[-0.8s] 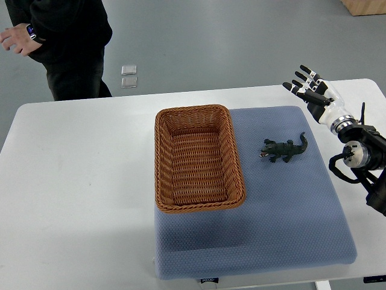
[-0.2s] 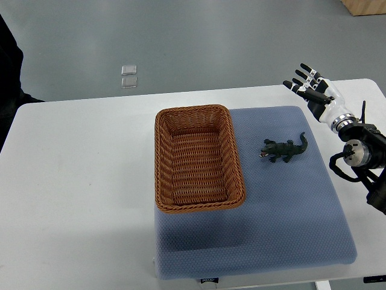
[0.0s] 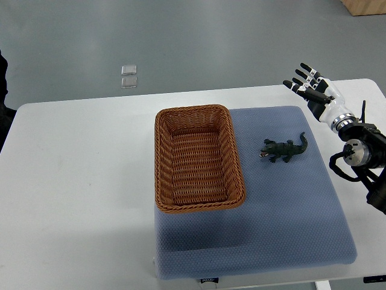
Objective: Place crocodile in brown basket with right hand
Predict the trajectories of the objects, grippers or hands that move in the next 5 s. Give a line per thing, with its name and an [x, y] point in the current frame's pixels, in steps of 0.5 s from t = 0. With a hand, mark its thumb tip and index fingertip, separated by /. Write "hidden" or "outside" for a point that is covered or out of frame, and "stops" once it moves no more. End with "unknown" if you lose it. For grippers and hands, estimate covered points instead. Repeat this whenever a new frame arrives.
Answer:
right white and black robot hand: [284, 82]/[302, 64] [285, 81]/[302, 63] [285, 80]/[302, 61] [283, 80]/[300, 57] [277, 95]/[283, 61] [278, 130]/[260, 90] [290, 156]/[258, 124] [290, 163]/[258, 133] [289, 164]/[258, 134] [286, 163]/[260, 137] [285, 158]/[263, 135]

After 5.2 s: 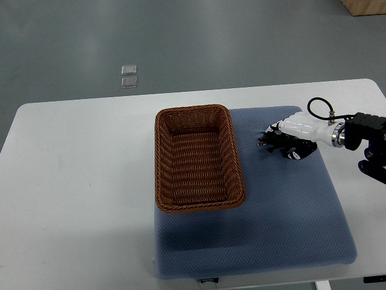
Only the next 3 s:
dark green toy crocodile: [282, 140] [251, 134] [220, 128] [199, 130] [193, 144] stops
right white and black robot hand: [286, 156]/[265, 132] [259, 149]/[234, 125] [231, 143]/[203, 118] [214, 144]/[181, 118] [212, 157]/[174, 128] [221, 127]/[191, 85] [256, 85]/[259, 45]

